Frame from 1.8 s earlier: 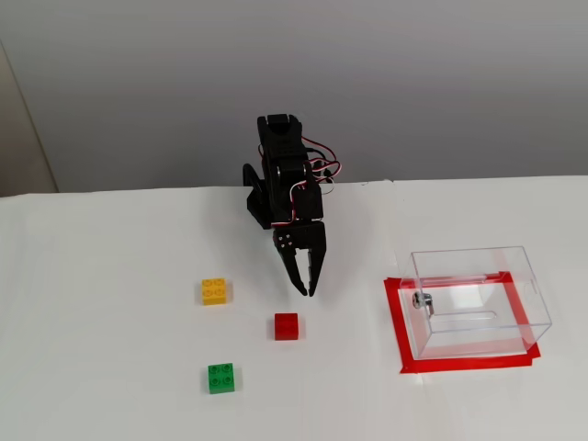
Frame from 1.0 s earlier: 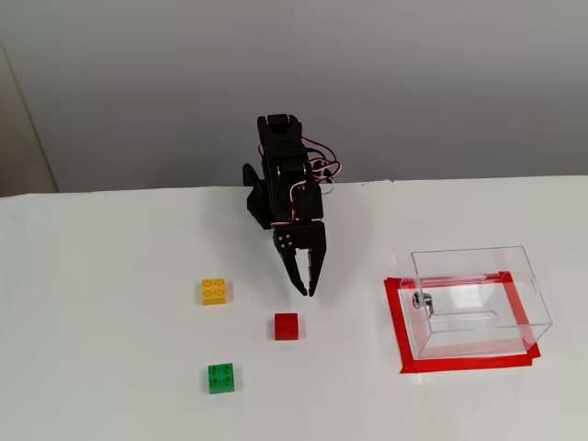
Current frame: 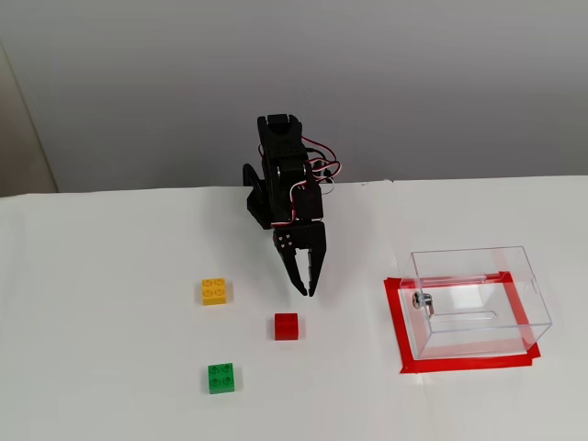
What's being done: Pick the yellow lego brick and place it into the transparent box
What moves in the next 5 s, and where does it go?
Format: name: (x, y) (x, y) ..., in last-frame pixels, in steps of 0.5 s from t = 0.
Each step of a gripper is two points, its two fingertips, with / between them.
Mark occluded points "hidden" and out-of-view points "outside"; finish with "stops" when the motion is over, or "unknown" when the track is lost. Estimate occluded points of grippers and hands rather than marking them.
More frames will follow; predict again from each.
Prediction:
black robot gripper: (305, 295)/(311, 295) (305, 295)/(311, 295) (305, 295)/(311, 295) (300, 296)/(307, 296) (297, 297)/(304, 297) (299, 298)/(305, 298) (279, 266)/(287, 268) (228, 250)/(233, 255) (193, 231)/(220, 253) (180, 246)/(215, 272) (188, 255)/(215, 282)

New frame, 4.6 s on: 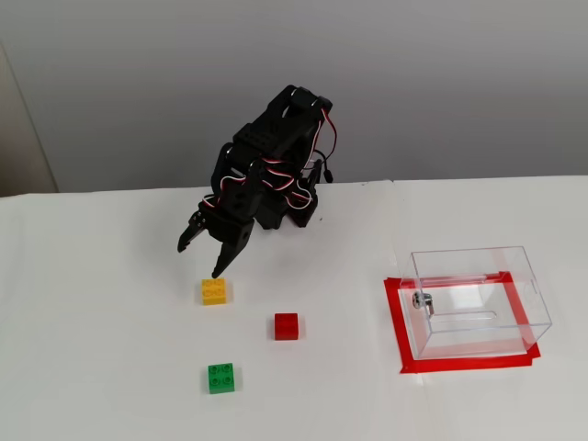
yellow lego brick: (213, 291) (213, 291) (213, 291) (213, 291) (213, 291) (213, 291) (213, 291) (215, 296) (229, 300) (250, 302) (337, 282)
black robot gripper: (179, 251)/(214, 277) (190, 256)/(215, 283) (200, 261)/(216, 290) (207, 262)/(215, 294) (203, 268)/(209, 300) (205, 276)/(213, 306) (206, 282)/(215, 309) (209, 290)/(216, 311) (221, 295)/(232, 311) (239, 296)/(258, 312) (320, 290)/(353, 284)

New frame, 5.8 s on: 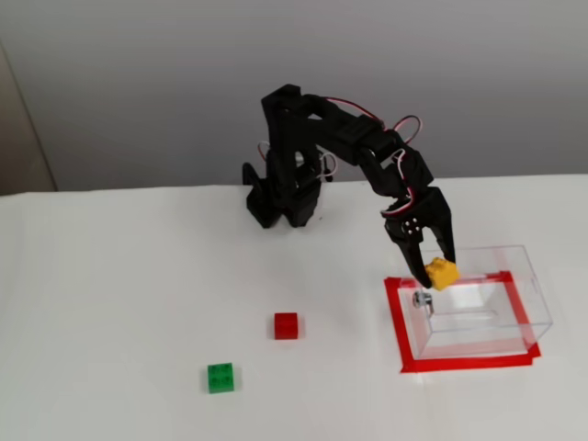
yellow lego brick: (441, 273) (464, 277) (468, 277) (458, 301) (446, 329) stops
black robot gripper: (428, 287)/(453, 266) (451, 291)/(473, 270) (456, 291)/(477, 270) (450, 295)/(477, 270) (447, 295)/(476, 269) (429, 281)/(442, 273) (350, 270)/(356, 270) (305, 275)/(311, 276) (299, 290)/(305, 291) (299, 300)/(305, 300) (306, 297)/(312, 298)

